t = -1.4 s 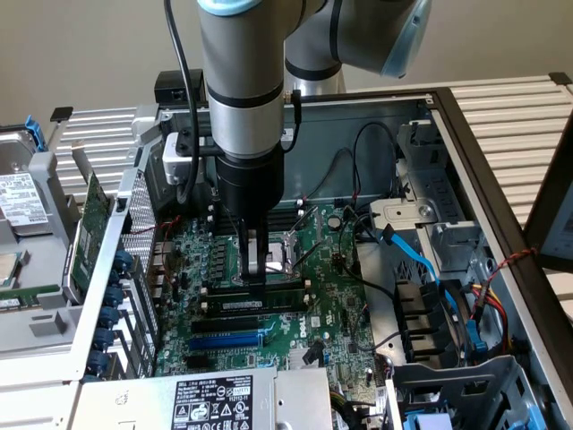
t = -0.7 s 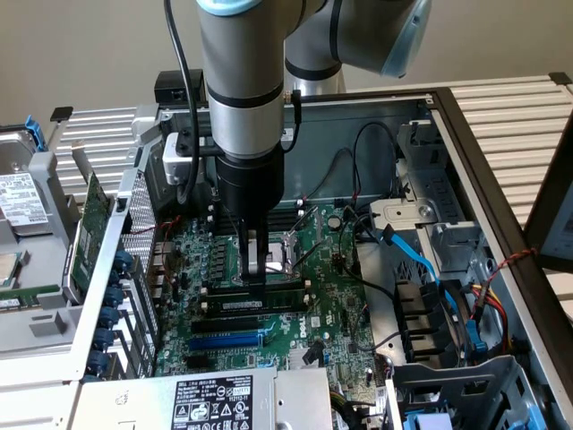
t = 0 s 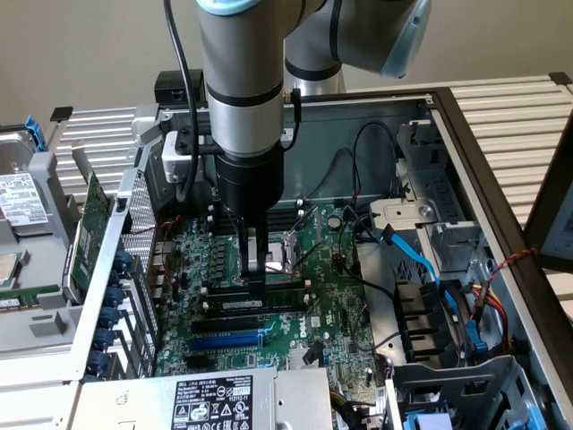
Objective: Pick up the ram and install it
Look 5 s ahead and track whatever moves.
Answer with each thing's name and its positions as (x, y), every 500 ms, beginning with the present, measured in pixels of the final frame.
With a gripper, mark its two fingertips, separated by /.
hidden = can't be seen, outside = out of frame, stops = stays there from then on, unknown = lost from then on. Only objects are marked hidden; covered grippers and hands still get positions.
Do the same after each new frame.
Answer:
black robot gripper: (257, 295)/(257, 289) (256, 284)/(256, 279) (255, 278)/(255, 272) stops

